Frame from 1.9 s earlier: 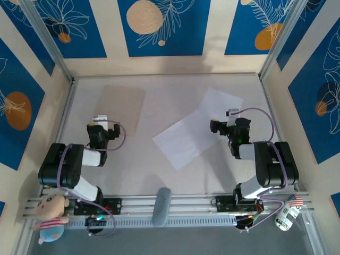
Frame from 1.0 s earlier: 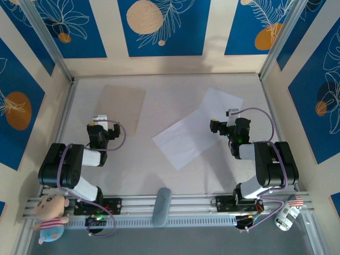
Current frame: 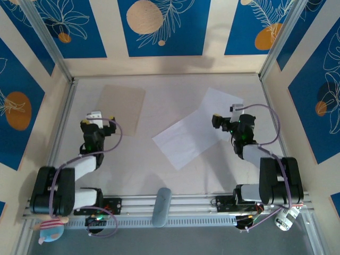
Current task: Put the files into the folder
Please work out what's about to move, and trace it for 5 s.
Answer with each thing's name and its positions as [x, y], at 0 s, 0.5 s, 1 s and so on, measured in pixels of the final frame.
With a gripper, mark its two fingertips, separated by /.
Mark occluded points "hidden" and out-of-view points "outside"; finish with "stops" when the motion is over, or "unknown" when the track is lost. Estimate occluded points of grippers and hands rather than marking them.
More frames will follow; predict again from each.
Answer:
beige folder with metal clip: [119, 110] [119, 110] [119, 110] [119, 110] [128, 113] [134, 115] stops
robot's left gripper: [90, 119]/[110, 117] [102, 112]/[119, 106] [121, 114]/[137, 110] [133, 118]/[148, 114] [141, 120]/[155, 117] [153, 127]/[168, 123] [114, 117]/[130, 110] [105, 126]/[119, 117] [106, 126]/[120, 117] [107, 126]/[120, 117] [109, 125]/[122, 116]
robot's right gripper: [216, 115]/[234, 114] [211, 102]/[224, 108] [189, 116]/[200, 121] [186, 119]/[197, 124] [185, 119]/[196, 125] [181, 120]/[192, 127] [160, 111]/[170, 118] [150, 112]/[160, 119] [145, 114]/[156, 121] [143, 117]/[155, 123] [143, 119]/[156, 126]

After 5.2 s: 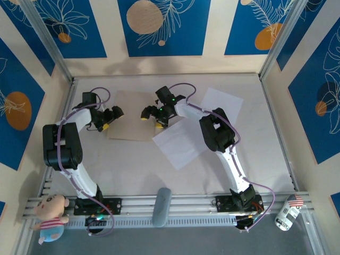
beige folder with metal clip: [134, 115] [133, 115] [131, 114] [130, 110] [139, 109] [148, 108] [156, 110] [156, 109] [154, 109] [149, 110] [144, 111]
white paper sheet: [188, 139] [188, 139] [188, 139] [188, 139] [188, 139] [189, 139] [194, 141] stops
robot's left gripper: [109, 125]/[122, 116] [109, 125]/[122, 116] [109, 125]/[121, 115] [110, 124]/[121, 114] [115, 125]/[125, 115] [122, 127]/[131, 117] [119, 120]/[131, 112] [134, 120]/[150, 125] [124, 116]/[143, 121] [108, 113]/[128, 113] [88, 122]/[108, 115]
robot's right gripper: [143, 120]/[155, 126] [141, 120]/[154, 126] [137, 119]/[148, 124] [137, 116]/[141, 118] [143, 115]/[143, 115] [155, 113]/[155, 113] [156, 112]/[161, 113] [142, 98]/[151, 102] [132, 97]/[141, 102] [133, 96]/[143, 101] [143, 105]/[153, 109]

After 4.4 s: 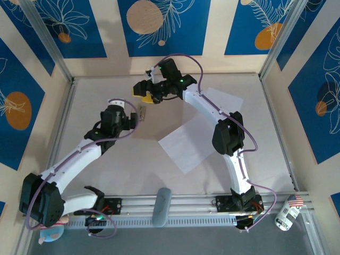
beige folder with metal clip: [150, 109] [145, 111] [141, 112] [136, 114] [136, 114] [136, 115] [138, 116] [142, 118] [144, 120] stops
white paper sheet: [194, 141] [194, 141] [194, 141] [194, 141] [194, 141] [194, 141] [195, 141] [200, 142] [202, 144] stops
robot's left gripper: [111, 113]/[132, 114] [91, 119]/[111, 113] [80, 126]/[100, 118] [93, 117]/[111, 111] [110, 124]/[126, 118] [112, 127]/[127, 120] [116, 134]/[129, 126] [120, 139]/[133, 130] [122, 140]/[136, 132] [128, 119]/[144, 116] [148, 108]/[165, 111]
robot's right gripper: [132, 95]/[142, 100] [141, 102]/[151, 107] [147, 113]/[158, 117] [147, 117]/[157, 122] [146, 120]/[156, 124] [149, 121]/[160, 125] [152, 121]/[162, 125] [157, 124]/[167, 127] [159, 125]/[170, 128] [166, 106]/[177, 111] [193, 130]/[203, 137]

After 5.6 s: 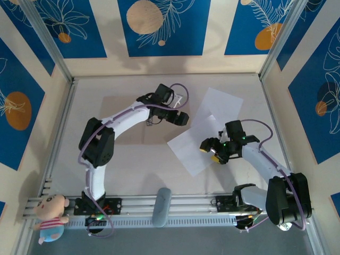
white paper sheet: [202, 145] [202, 145] [202, 145] [202, 144] [203, 144] [198, 133] [194, 122] [183, 112] [171, 109] [173, 112] [177, 113]
robot's left gripper: [174, 117]/[187, 122] [181, 126]/[190, 129] [182, 131]/[190, 134] [184, 134]/[190, 136] [185, 135]/[190, 136] [187, 136]/[187, 136] [187, 122]/[187, 122] [178, 109]/[178, 109] [169, 99]/[169, 99] [172, 103]/[172, 103] [172, 107]/[172, 107]
robot's right gripper: [201, 149]/[211, 157] [203, 153]/[213, 161] [204, 153]/[214, 161] [204, 153]/[214, 161] [204, 153]/[214, 161] [204, 152]/[214, 160] [201, 139]/[210, 147] [202, 128]/[206, 136] [195, 120]/[198, 130] [191, 109]/[192, 120] [191, 107]/[190, 117]

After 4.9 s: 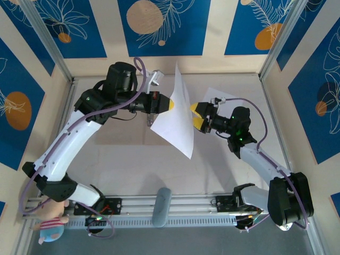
white paper sheet: [177, 113] [176, 112] [175, 110] [176, 113] [177, 113] [179, 110] [180, 109] [180, 110] [180, 111] [184, 112] [205, 115]
robot's left gripper: [173, 106]/[173, 106] [163, 112]/[163, 112] [156, 110]/[156, 110] [154, 112]/[154, 112] [154, 113]/[154, 113] [156, 109]/[156, 109] [156, 109]/[156, 109] [157, 109]/[157, 109] [157, 109]/[157, 109] [155, 110]/[158, 108] [145, 116]/[155, 114]
robot's right gripper: [190, 107]/[190, 118] [193, 104]/[191, 114] [195, 103]/[193, 113] [198, 102]/[195, 111] [198, 103]/[195, 111] [196, 106]/[195, 112] [195, 108]/[194, 113] [194, 109]/[194, 113] [194, 111]/[194, 113] [194, 113]/[194, 113] [209, 112]/[209, 112]

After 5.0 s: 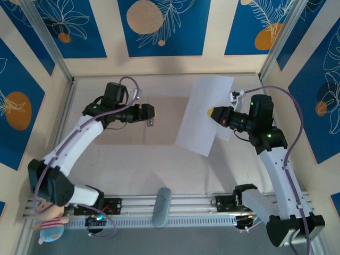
beige folder with metal clip: [146, 120] [146, 120] [146, 120] [151, 123] [162, 129] stops
white paper sheet: [205, 115] [217, 125] [220, 124] [221, 124] [223, 122] [225, 121] [214, 114] [194, 113] [174, 112] [157, 112] [156, 114]
robot's left gripper: [145, 116]/[155, 114] [161, 123]/[167, 123] [164, 129]/[171, 129] [172, 133]/[176, 133] [183, 140]/[186, 140] [190, 141]/[194, 141] [149, 127]/[157, 125] [116, 143]/[126, 137] stops
robot's right gripper: [209, 111]/[209, 112] [218, 122]/[218, 122] [223, 121]/[223, 121] [224, 121]/[224, 121] [225, 119]/[226, 119] [226, 118]/[226, 118] [217, 113]/[217, 113] [175, 112]/[175, 112] [157, 112]/[157, 112] [157, 109]/[157, 108] [156, 108]/[156, 108]

